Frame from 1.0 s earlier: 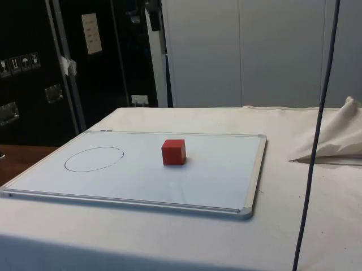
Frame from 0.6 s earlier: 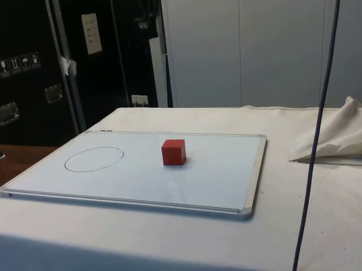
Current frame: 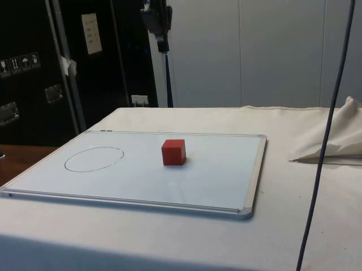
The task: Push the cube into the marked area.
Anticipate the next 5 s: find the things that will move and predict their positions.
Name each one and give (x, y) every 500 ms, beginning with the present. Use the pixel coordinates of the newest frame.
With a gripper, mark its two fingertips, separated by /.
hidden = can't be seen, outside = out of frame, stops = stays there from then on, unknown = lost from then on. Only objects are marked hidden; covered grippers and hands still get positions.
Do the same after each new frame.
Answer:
red cube: (174, 152) (174, 152) (174, 152) (174, 152) (174, 152) (173, 152) (166, 152) (164, 152) (150, 150) (138, 148) (131, 147)
black robot gripper: (163, 51)/(164, 50) (183, 70)/(184, 69) (193, 93)/(194, 92) (194, 119)/(195, 117) (193, 135)/(193, 134) (188, 151)/(189, 150) (176, 161)/(177, 160) (173, 162)/(175, 160) (161, 159)/(162, 157) (151, 154)/(152, 152) (144, 144)/(145, 143)

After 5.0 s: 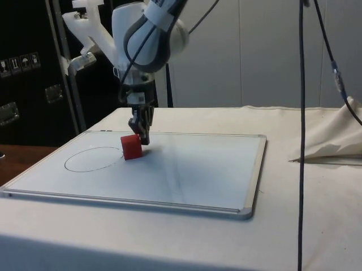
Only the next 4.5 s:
red cube: (132, 147) (126, 147) (126, 147) (116, 150) (107, 152) (100, 154) (92, 156) (89, 156) stops
black robot gripper: (145, 144)/(146, 143) (138, 142)/(139, 141) (140, 145)/(141, 143) (130, 147)/(131, 145) (120, 148)/(121, 147) (115, 152)/(116, 151) (107, 156)/(108, 154) (107, 148)/(108, 147) (105, 133)/(106, 132) (100, 120)/(101, 119)

